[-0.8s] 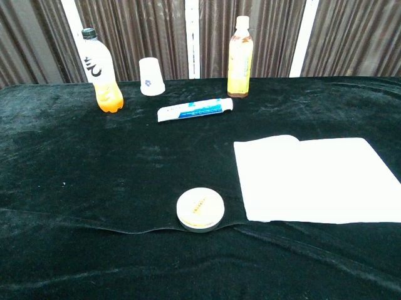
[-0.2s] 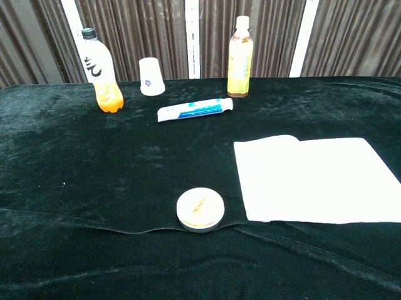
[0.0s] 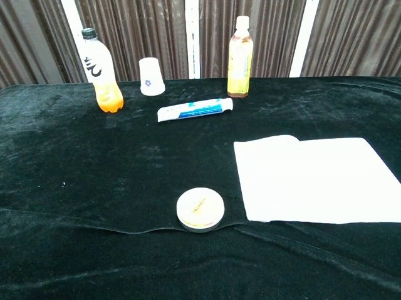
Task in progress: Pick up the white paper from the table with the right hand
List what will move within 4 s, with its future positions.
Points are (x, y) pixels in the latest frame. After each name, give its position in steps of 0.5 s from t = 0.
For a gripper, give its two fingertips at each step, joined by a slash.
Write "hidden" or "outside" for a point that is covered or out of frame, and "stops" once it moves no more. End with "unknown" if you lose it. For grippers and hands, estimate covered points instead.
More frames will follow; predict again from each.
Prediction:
white paper booklet: (320, 181) (320, 181) (320, 181) (320, 181) (320, 181) (321, 180) (324, 172) (335, 156) (363, 154)
orange-tipped robot gripper: outside (344, 85)/(367, 156) (294, 125)/(317, 195) (273, 149)/(290, 221) (268, 153)/(282, 222) (265, 157)/(276, 222) (271, 146)/(276, 205) (293, 111)/(291, 162) (372, 80)/(367, 150)

